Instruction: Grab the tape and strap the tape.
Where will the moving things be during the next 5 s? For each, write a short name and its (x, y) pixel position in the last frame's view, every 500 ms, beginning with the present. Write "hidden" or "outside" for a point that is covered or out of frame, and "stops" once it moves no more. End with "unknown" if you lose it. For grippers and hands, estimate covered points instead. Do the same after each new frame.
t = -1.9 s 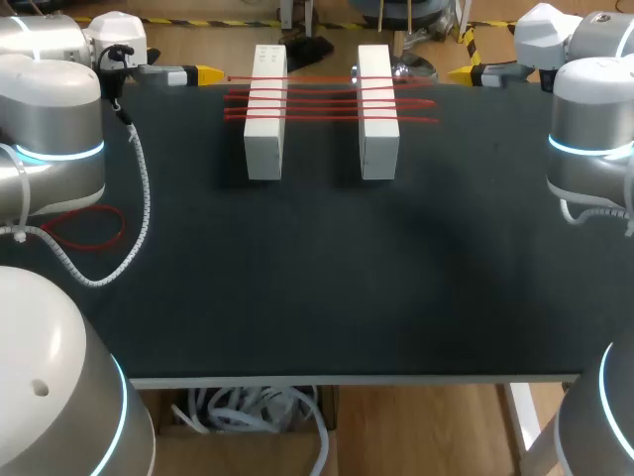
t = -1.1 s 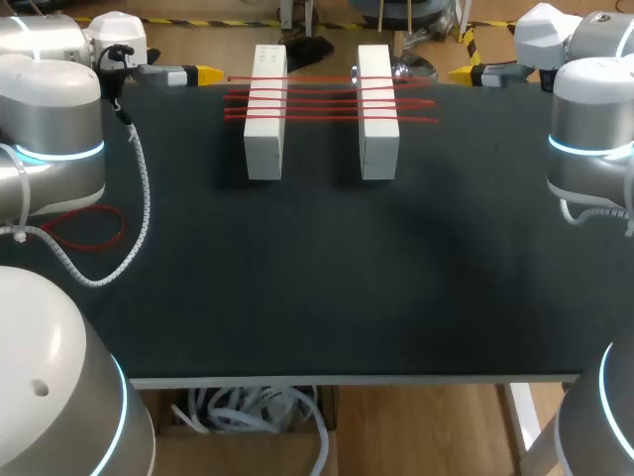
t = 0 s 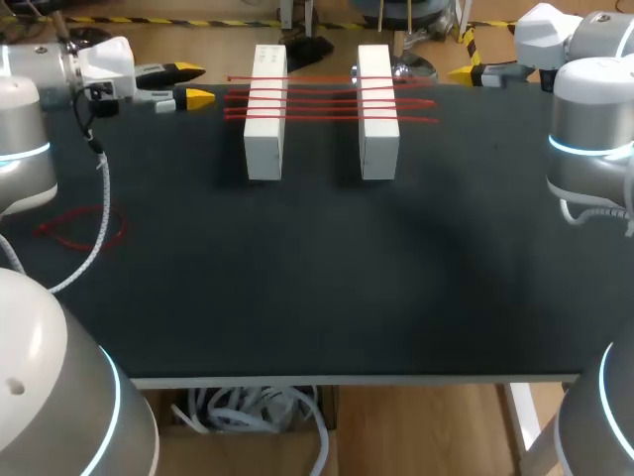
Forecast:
robot's left gripper: (201, 83) (208, 94) (214, 103) (217, 108) (218, 113) (219, 114) (221, 115) (224, 116) stops

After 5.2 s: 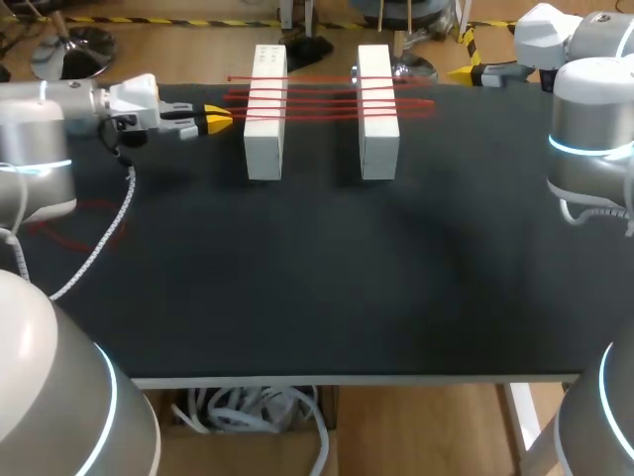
red zip tie: (329, 117) (335, 120) (329, 121) (334, 96) (339, 70) (338, 45) (337, 31) (337, 35) (336, 39) (339, 33) (336, 38)
robot's left gripper: (224, 117) (229, 110) (235, 103) (235, 84) (228, 72) (220, 55) (218, 42) stops

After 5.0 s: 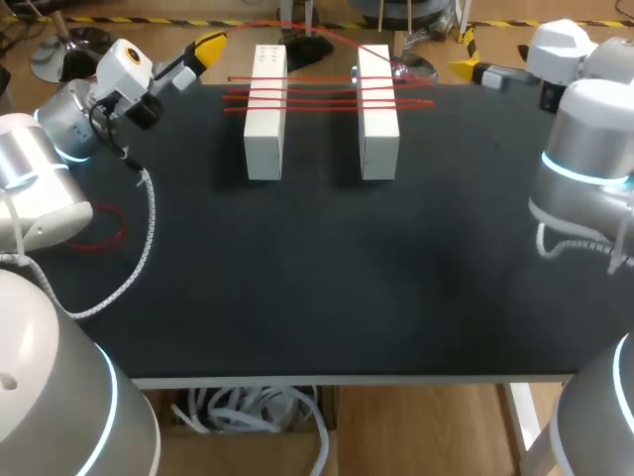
robot's right gripper: (486, 57) (476, 69) (448, 85) (424, 89) (411, 91) (413, 81) (414, 67) (421, 51) (419, 46) (421, 48) (427, 53)

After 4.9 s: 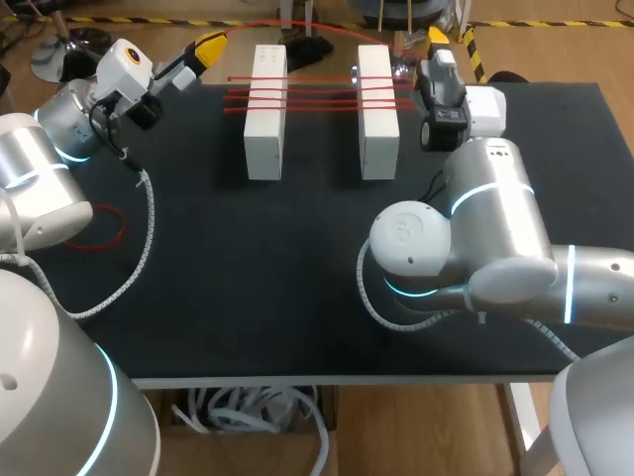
red zip tie: (339, 31) (339, 31) (339, 31) (340, 29) (343, 29) (340, 43) (336, 57) (333, 65) (330, 71) (328, 77) (328, 80)
robot's right gripper: (428, 51) (426, 54) (427, 55) (425, 54) (423, 50) (418, 49) (409, 43) (397, 41) (391, 40) stops

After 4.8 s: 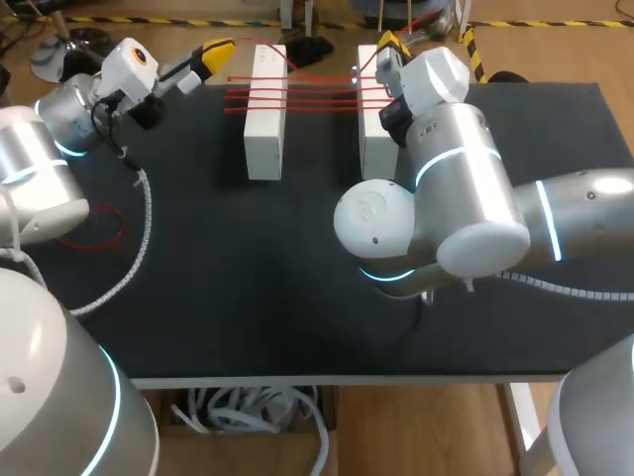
red zip tie: (329, 78) (327, 83) (327, 87) (327, 89) (329, 96) (330, 103) (332, 107) stops
robot's left gripper: (225, 46) (227, 41) (231, 34) (240, 32) (248, 39) (260, 48) (270, 52) stops

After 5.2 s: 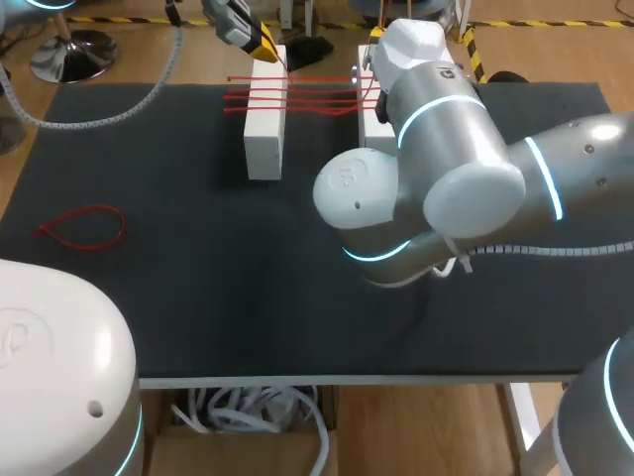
red zip tie: (337, 108) (345, 102) (349, 87) (350, 78) (349, 79) (348, 78) (347, 77) (348, 70) (353, 62) (356, 57) (352, 55)
robot's right gripper: (381, 35) (384, 29) (377, 15) (372, 6) (363, 7) (360, 6) (366, 3) outside outside outside (347, 5)

